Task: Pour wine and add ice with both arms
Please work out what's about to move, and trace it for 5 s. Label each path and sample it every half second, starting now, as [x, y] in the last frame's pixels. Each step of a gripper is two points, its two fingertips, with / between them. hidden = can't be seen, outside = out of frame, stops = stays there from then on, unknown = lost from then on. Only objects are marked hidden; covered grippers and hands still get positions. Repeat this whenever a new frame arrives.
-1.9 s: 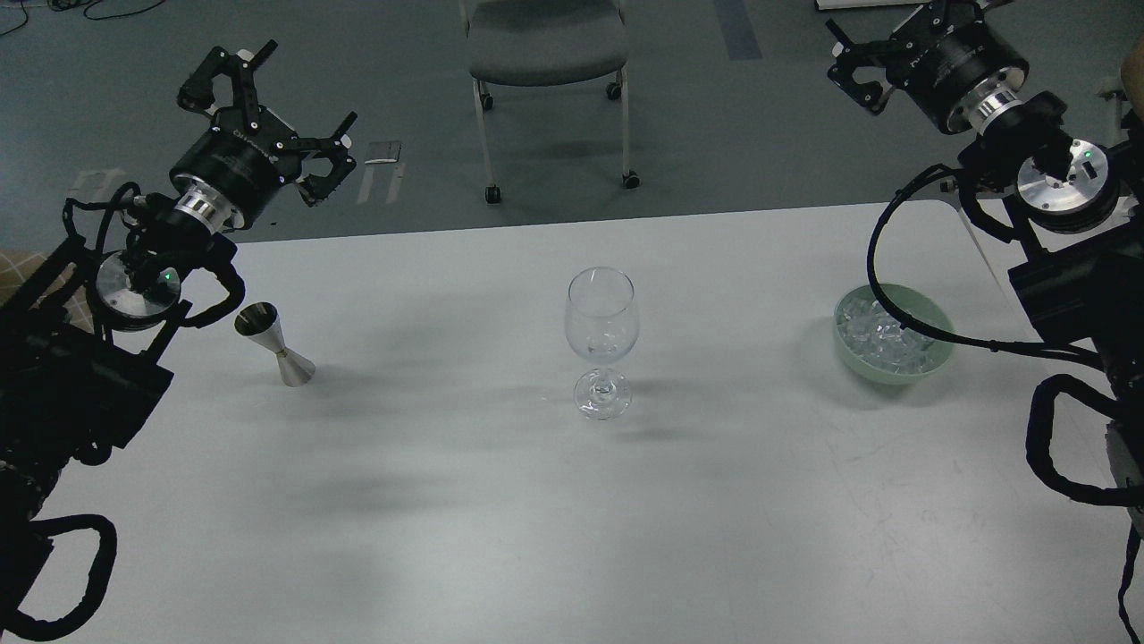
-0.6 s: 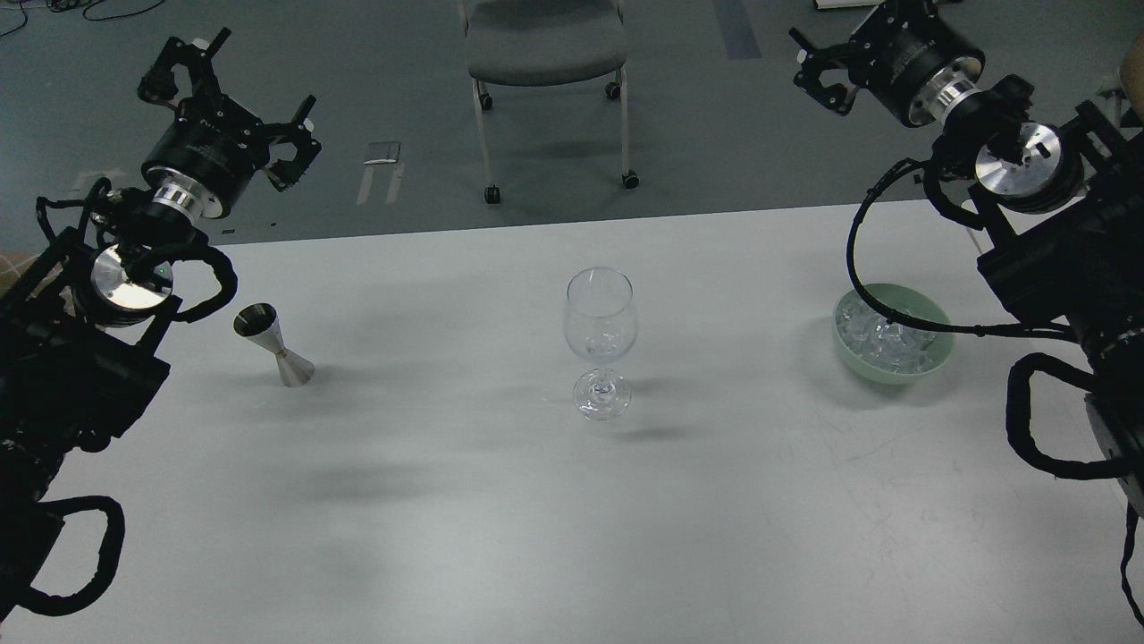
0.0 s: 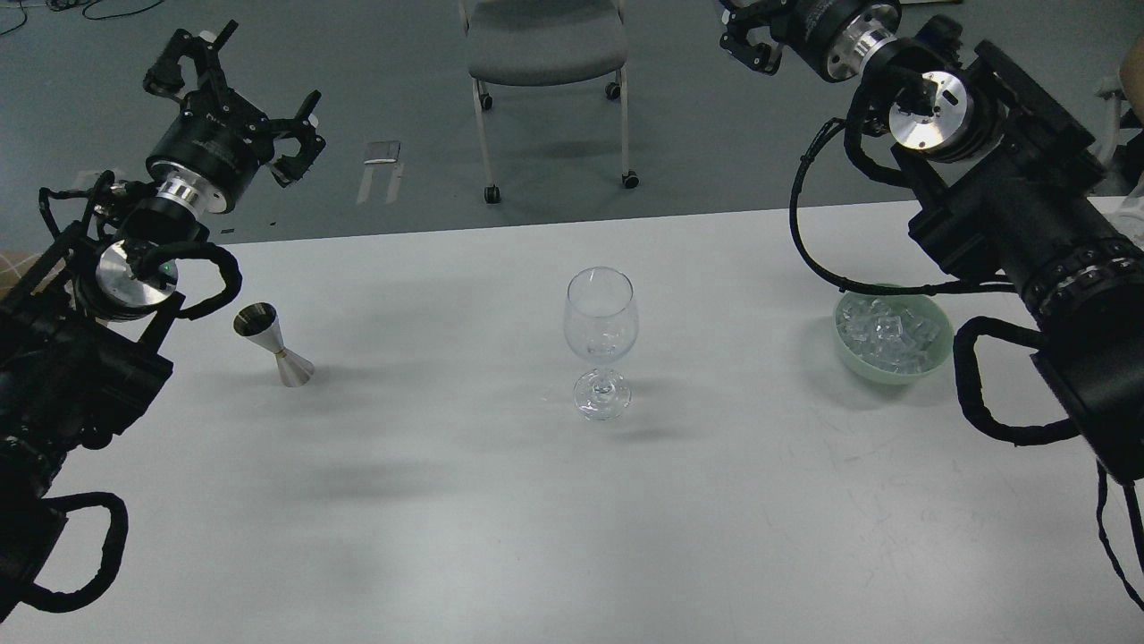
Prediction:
robot's left gripper: [229, 23]/[309, 88] outside/[274, 52] [135, 46]/[231, 120] [72, 217]/[178, 274] [81, 266]/[189, 306] [131, 312]/[224, 331] [179, 376]/[260, 384] [217, 370]/[273, 374] [256, 357]/[301, 362] [255, 349]/[297, 354] [254, 342]/[295, 347]
robot's right gripper: outside outside outside/[741, 16] outside/[752, 29] outside/[754, 36] outside/[760, 46] outside/[779, 59] outside/[781, 62] stops

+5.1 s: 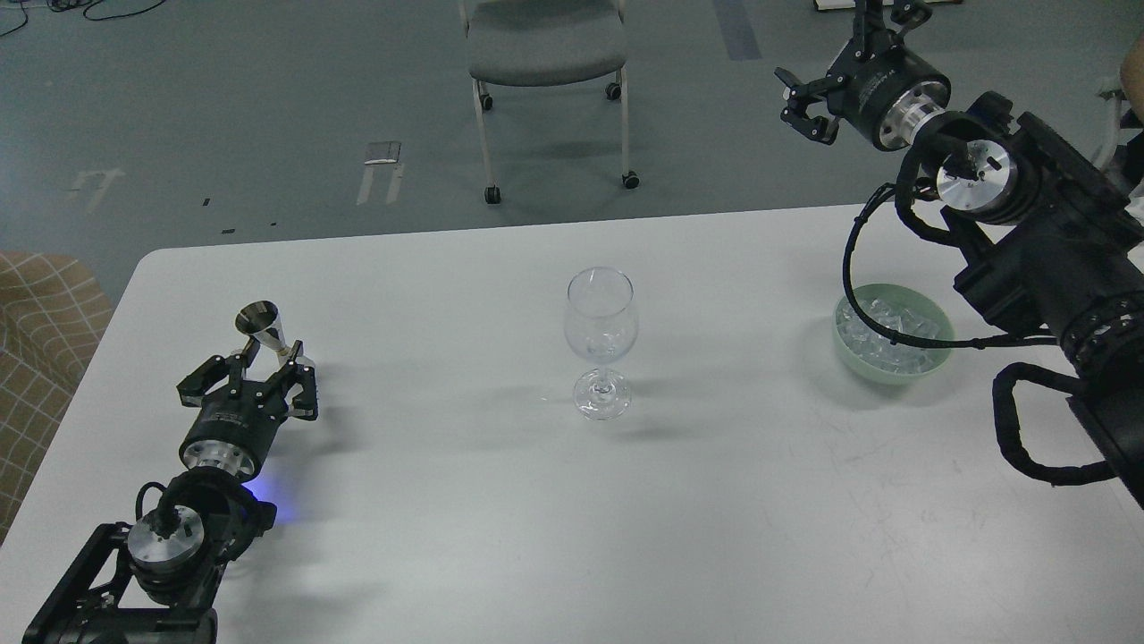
steel jigger: [275, 342] [275, 342] [272, 338] [271, 309] [270, 278] [271, 253] [279, 245] [332, 222] [400, 215] [462, 215] [488, 228]
robot's left gripper: [254, 340]/[295, 345] [252, 330]/[293, 335] [255, 319]/[284, 323] [260, 316]/[283, 319] [262, 288]/[277, 290] [275, 244]/[275, 244] [280, 232]/[280, 232] [340, 219]/[340, 219] [409, 199]/[409, 199] [471, 211]/[471, 211] [504, 226]/[504, 226]
robot's right gripper: outside/[783, 70] outside/[789, 68] outside/[790, 73] outside/[790, 76] outside/[797, 81] [855, 5]/[803, 86] [859, 5]/[807, 86] [883, 7]/[829, 87] [897, 6]/[842, 87] [897, 20]/[843, 98] [909, 22]/[854, 101]

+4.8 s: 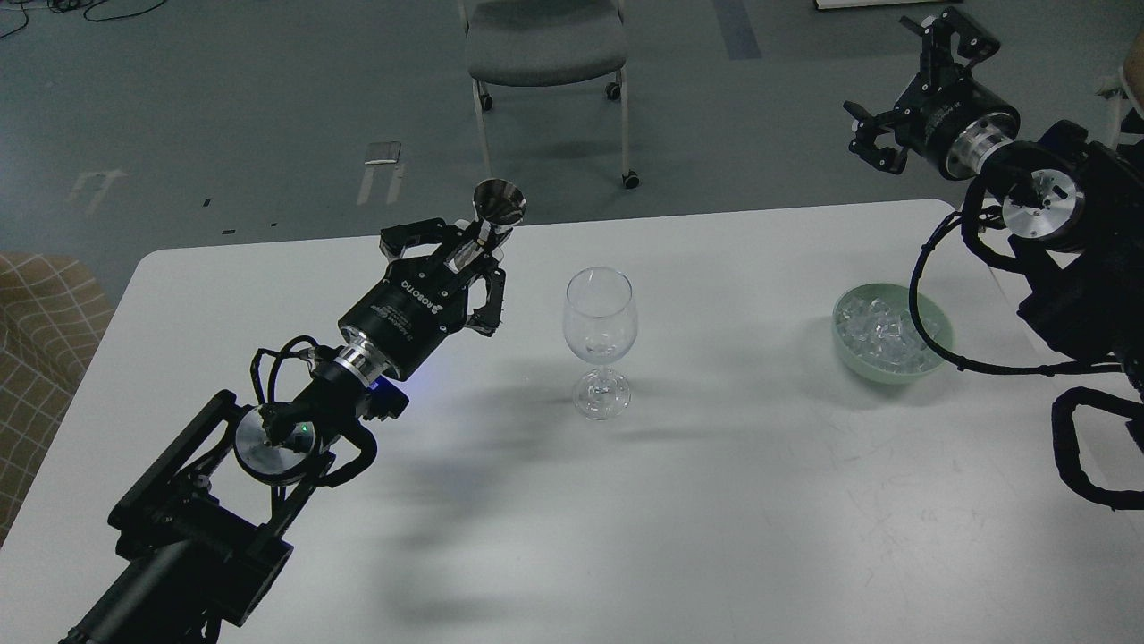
steel jigger: [484, 225] [495, 234] [517, 245] [525, 239] [533, 235] [544, 239] [543, 252] [542, 245] [540, 236] [550, 232] [555, 231]
robot's left gripper: [499, 222]/[499, 222] [512, 231]/[512, 231] [529, 237]/[529, 237] [541, 240]/[541, 240] [535, 226]/[535, 226] [551, 229]/[551, 229] [544, 242]/[544, 242] [537, 228]/[537, 228] [539, 212]/[539, 212] [541, 208]/[541, 208] [552, 201]/[552, 201]
robot's right gripper: [907, 24]/[853, 103] [909, 21]/[854, 100] [910, 21]/[854, 100] [912, 21]/[857, 100] [918, 14]/[861, 94] [929, 9]/[872, 90] outside/[872, 82] outside/[874, 80] outside/[887, 76] outside/[887, 71] outside/[894, 68]

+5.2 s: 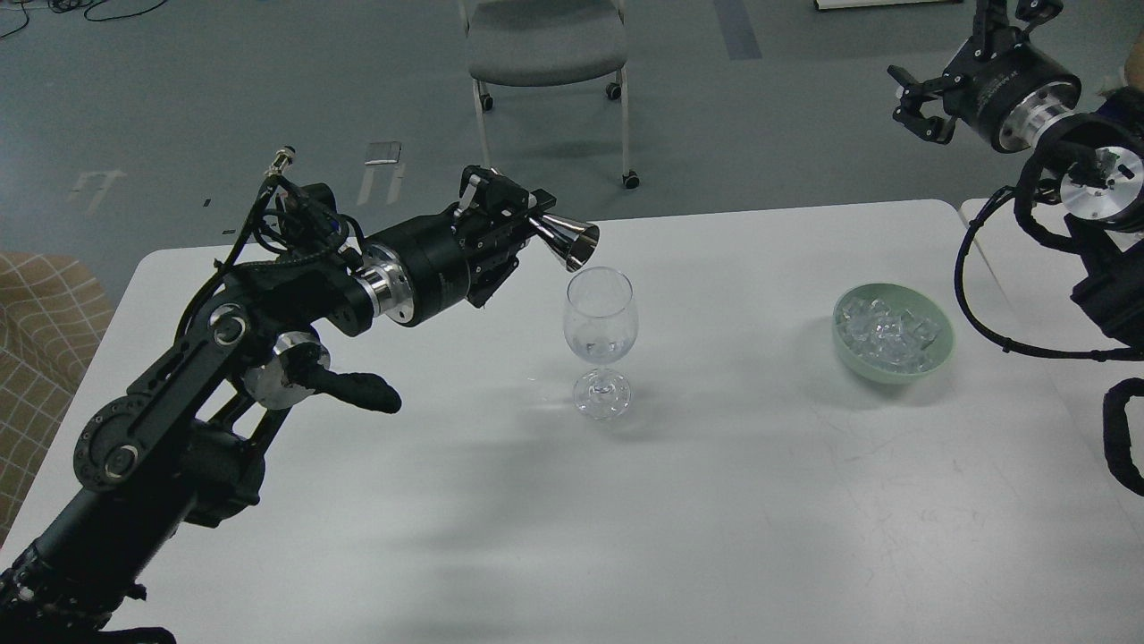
steel jigger: [552, 231] [467, 179] [242, 206] [209, 283] [211, 319] [217, 327] [233, 315] [241, 313] [245, 315] [244, 319] [248, 330]
robot's left gripper: [546, 206]/[546, 206] [466, 161]/[466, 161] [237, 184]/[237, 184] [210, 280]/[210, 280] [214, 320]/[214, 320] [219, 328]/[219, 328] [241, 315]/[241, 315] [247, 315]/[248, 315] [244, 316]/[255, 318] [235, 319]/[256, 321] [234, 319]/[259, 322]
robot's right gripper: outside/[898, 67] outside/[909, 83] [965, 17]/[906, 98] [966, 15]/[908, 96] [956, 27]/[902, 108] [947, 29]/[897, 111] [946, 39]/[897, 119] stops

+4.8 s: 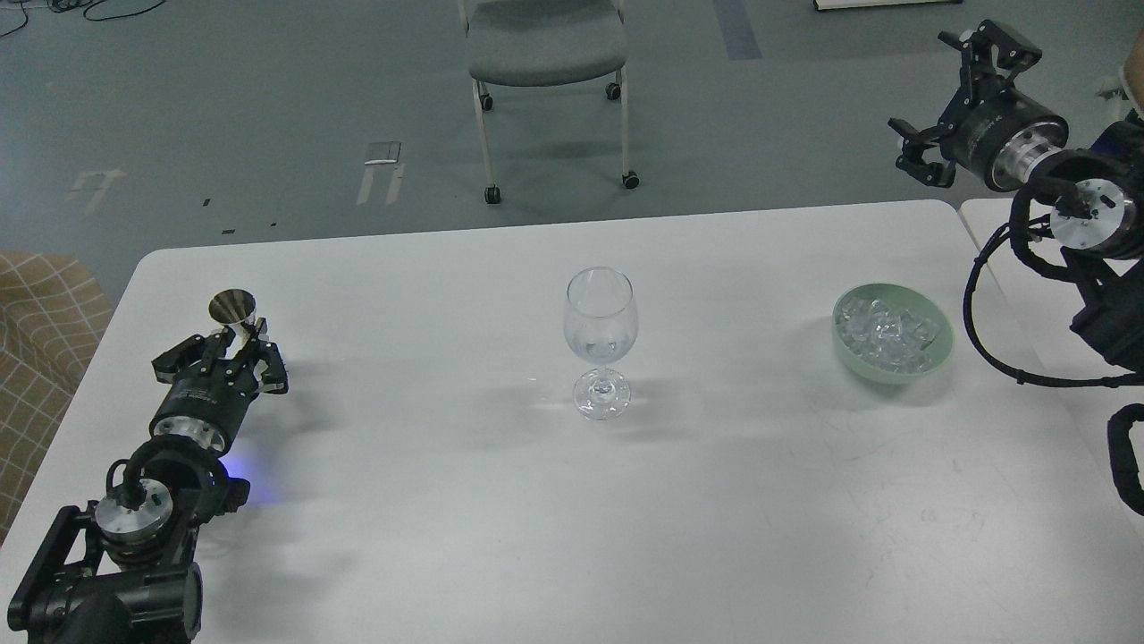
robot's left gripper: [234, 319]/[258, 321] [231, 320]/[264, 323] [212, 318]/[275, 325] [203, 304]/[275, 313] [151, 231]/[239, 248] [171, 71]/[260, 134] [241, 5]/[311, 91] outside/[260, 71] [174, 16]/[269, 88] [197, 35]/[289, 103] [191, 37]/[284, 104]
robot's right gripper: [946, 40]/[897, 120] [944, 41]/[896, 121] [945, 41]/[897, 121] [946, 39]/[897, 120] [948, 38]/[898, 118] outside/[948, 66] [932, 31]/[955, 101] [949, 107]/[1025, 115] [910, 280]/[976, 261] [886, 312]/[944, 293] [867, 331]/[924, 313]

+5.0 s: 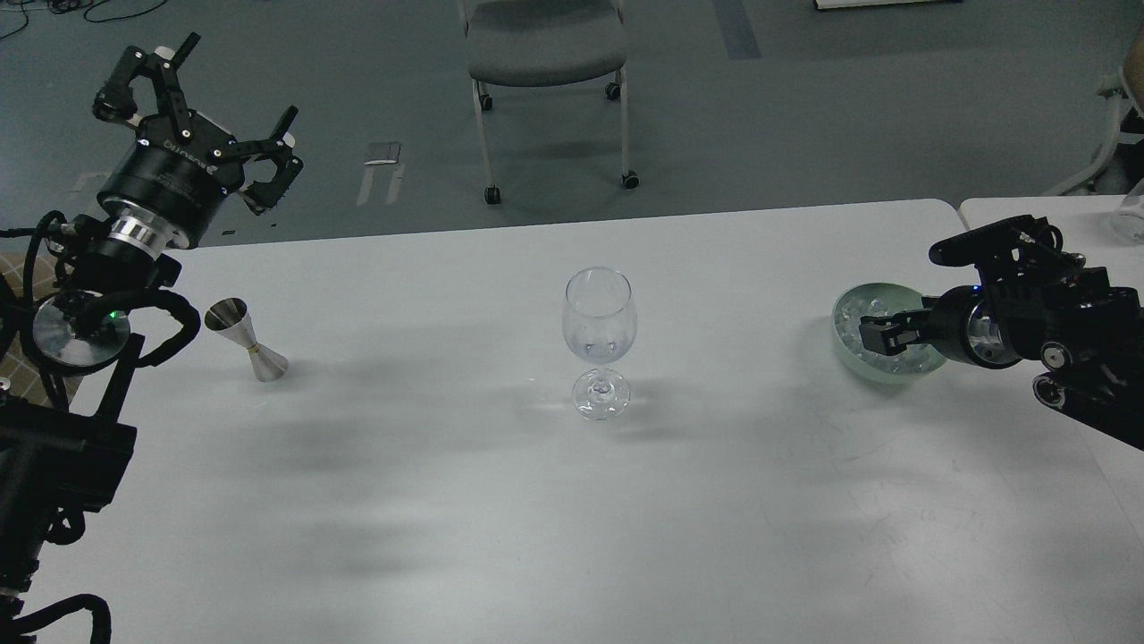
clear ice cube: [890, 327] [888, 327] [890, 322] [889, 321] [891, 313] [898, 289] [905, 266] [873, 188] [743, 168] [638, 193] [601, 240]
robot's left gripper: [191, 37]/[284, 104] [191, 39]/[284, 106] [190, 42]/[282, 108] [192, 48]/[283, 114] [205, 55]/[295, 119] [205, 57]/[295, 121] [200, 56]/[290, 120] [202, 57]/[292, 121] [196, 58]/[286, 122] [197, 66]/[287, 129] [194, 68]/[283, 131]
robot's right gripper: [867, 331]/[924, 313] [879, 341]/[915, 329] [887, 329]/[912, 321] [885, 331]/[913, 323] [886, 330]/[912, 323] [900, 324]/[900, 324] [903, 310]/[903, 310] [878, 191]/[878, 191] [743, 183]/[743, 183] [623, 209]/[625, 207] [605, 256]/[608, 254]

